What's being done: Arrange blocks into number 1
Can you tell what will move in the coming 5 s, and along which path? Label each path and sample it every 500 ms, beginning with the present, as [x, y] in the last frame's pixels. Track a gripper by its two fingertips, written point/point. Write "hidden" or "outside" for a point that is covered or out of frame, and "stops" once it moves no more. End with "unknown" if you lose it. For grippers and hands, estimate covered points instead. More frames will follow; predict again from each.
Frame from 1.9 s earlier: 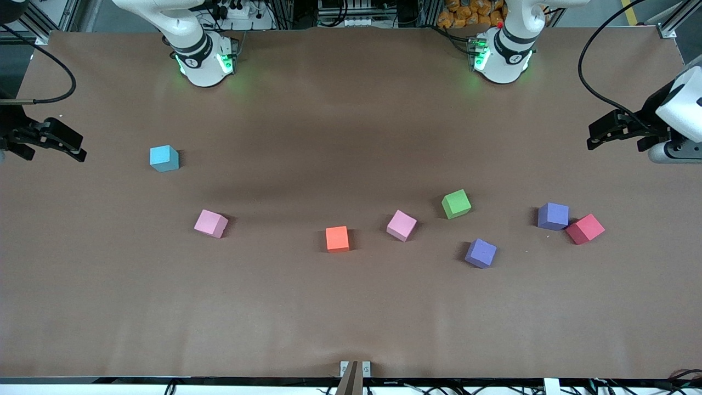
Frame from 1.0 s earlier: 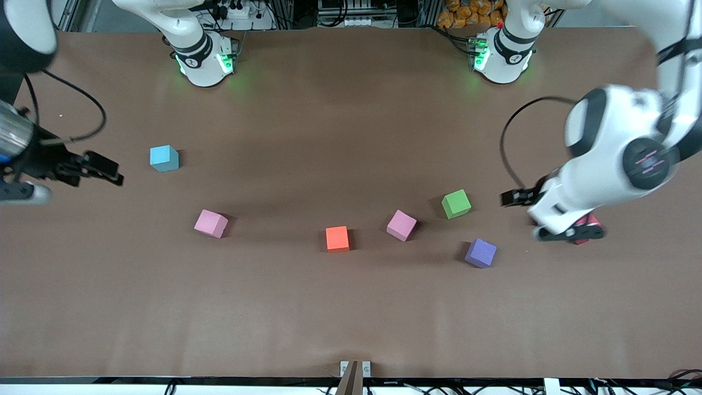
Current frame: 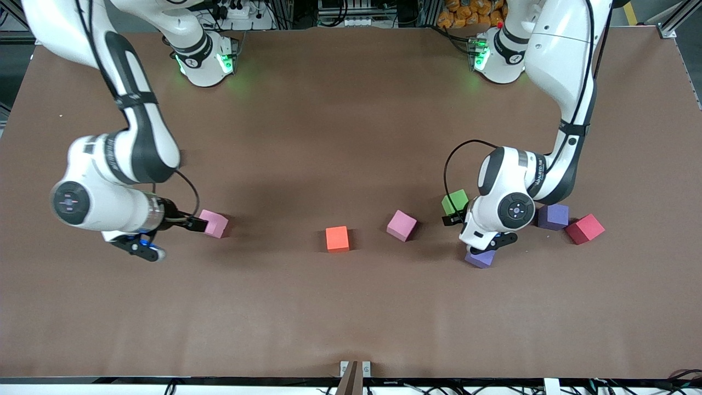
green block: [456, 204] [450, 203] [444, 202] [434, 199] hidden hidden hidden hidden hidden hidden [352, 113]
pink block: [211, 224] [211, 224] [211, 224] [212, 224] [211, 224] [211, 226] [213, 228] [216, 228] [223, 225] [237, 220] [273, 200]
robot's left gripper: [450, 219]/[478, 210] [448, 215]/[475, 205] [444, 214]/[467, 205] [428, 208]/[445, 202] [365, 164]/[383, 163] [344, 128]/[362, 131] [334, 106]/[350, 108] [337, 110]/[353, 110] [342, 119]/[360, 119] [345, 141]/[373, 139] [391, 188]/[420, 176]
robot's right gripper: [175, 212]/[203, 224] [190, 212]/[215, 224] [194, 216]/[218, 228] [194, 217]/[218, 229] [198, 219]/[219, 230] [201, 222]/[216, 230] [200, 228]/[216, 235] [204, 228]/[223, 231] [213, 226]/[233, 227] [219, 223]/[239, 224] [276, 199]/[296, 199]

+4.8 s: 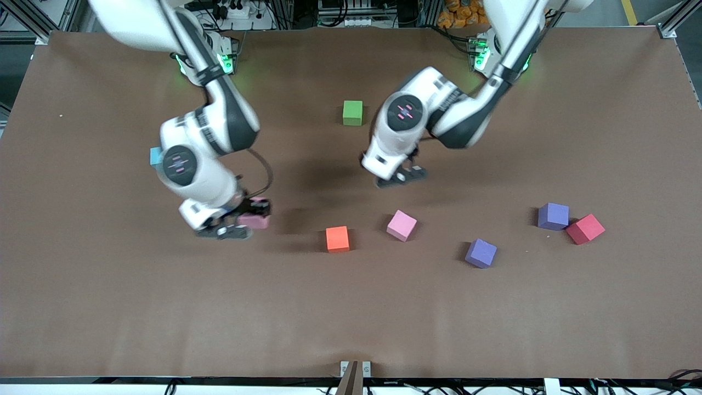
pink block: [253, 213] [301, 182] [339, 153] [349, 134] [349, 134] [352, 131] [353, 131] [353, 131] [353, 131] [353, 131] hidden
robot's left gripper: [372, 168]/[402, 161] [411, 207]/[437, 190] [404, 226]/[424, 206] [399, 237]/[417, 215] [397, 236]/[415, 214] [396, 238]/[413, 217] [397, 235]/[409, 221] [393, 235]/[407, 224] [369, 211]/[385, 205] [346, 174]/[363, 171] [342, 156]/[359, 154]
robot's right gripper: [246, 213]/[266, 214] [306, 185]/[325, 184] [332, 149]/[350, 149] [339, 133]/[356, 133] [340, 133]/[357, 133] [342, 128]/[363, 127] [342, 126]/[369, 126] [315, 138]/[345, 140] [267, 174]/[299, 172] [220, 205]/[253, 200] [223, 228]/[257, 222]

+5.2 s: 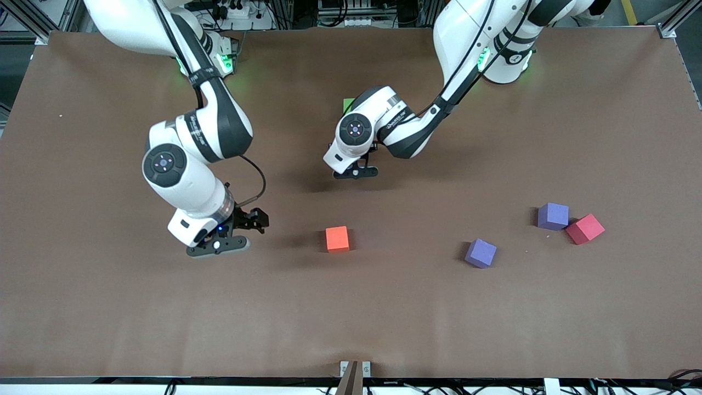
robot's left gripper: [343, 152]/[360, 151] [344, 150]/[361, 150] [343, 144]/[360, 144] [343, 142]/[359, 143] [344, 162]/[372, 161] [398, 210]/[429, 202] [455, 236]/[486, 227] [477, 255]/[508, 247] [488, 265]/[512, 247] [477, 264]/[495, 241] [477, 265]/[493, 241]
robot's right gripper: [227, 237]/[261, 231] [245, 245]/[278, 239] [252, 247]/[284, 240] [252, 247]/[284, 240] [252, 247]/[285, 240] [283, 241]/[314, 232] [318, 235]/[347, 225] [320, 238]/[349, 230] [322, 239]/[351, 231] [323, 243]/[351, 235] [323, 244]/[347, 241]

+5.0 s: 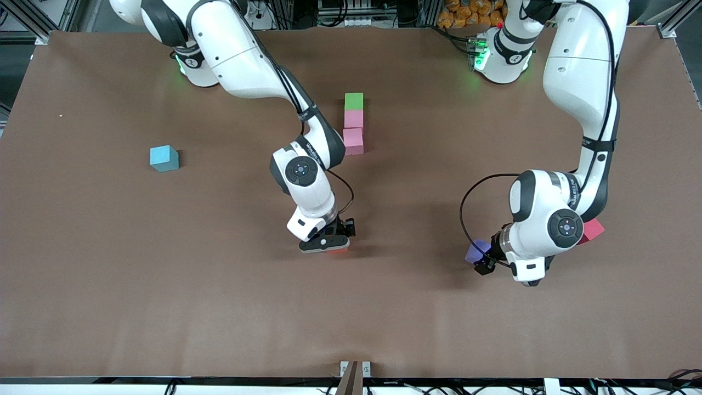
orange block: [338, 241] [339, 239] [345, 208] [354, 174] [359, 156] stops
robot's left gripper: [477, 265]/[493, 241] [476, 265]/[492, 241] [475, 264]/[490, 241] [475, 259]/[485, 246] [473, 258]/[485, 247] [463, 256]/[476, 245] [449, 256]/[463, 245] [429, 244]/[445, 237] [392, 215]/[410, 214] [372, 198]/[389, 199] [361, 189]/[378, 189]
robot's right gripper: [323, 244]/[347, 241] [328, 242]/[348, 241] [335, 213]/[354, 211] [344, 170]/[363, 168] [350, 159]/[368, 157] [347, 159]/[366, 157] [343, 156]/[371, 154] [313, 164]/[344, 160] [245, 190]/[280, 182] [180, 204]/[220, 200] [106, 183]/[147, 184]

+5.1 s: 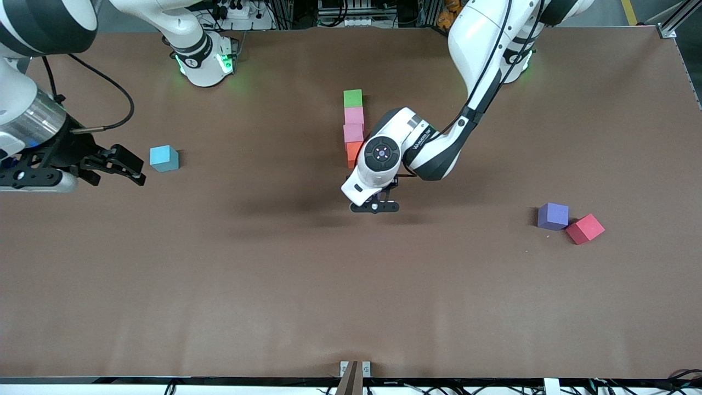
robot's left gripper: [360, 188]/[377, 188] [354, 182]/[371, 182] [351, 179]/[367, 178] [349, 177]/[365, 176] [348, 176]/[365, 176] [347, 174]/[363, 174] [347, 173]/[363, 173] [344, 174]/[368, 172] [362, 188]/[393, 181] [450, 207]/[487, 198] [559, 205]/[600, 196]
robot's right gripper: [101, 182]/[143, 182] [90, 183]/[134, 184] [86, 182]/[130, 181] [85, 179]/[128, 179] [86, 179]/[130, 178] [88, 178]/[132, 178] [89, 178]/[132, 177] [89, 178]/[133, 177] [89, 178]/[133, 178] [79, 174]/[124, 174] [33, 151]/[81, 155]

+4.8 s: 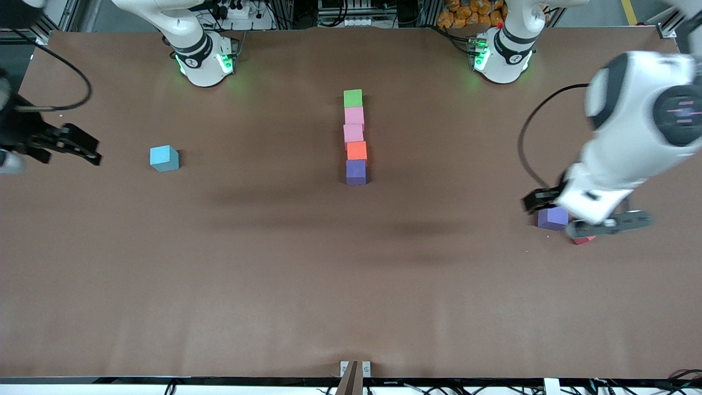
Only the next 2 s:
robot's left gripper: [528, 211]/[568, 204] [593, 195]/[636, 187] [596, 168]/[638, 161] [579, 151]/[624, 150] [584, 151]/[629, 149]
robot's right gripper: [54, 160]/[100, 162] [18, 142]/[67, 145] stops

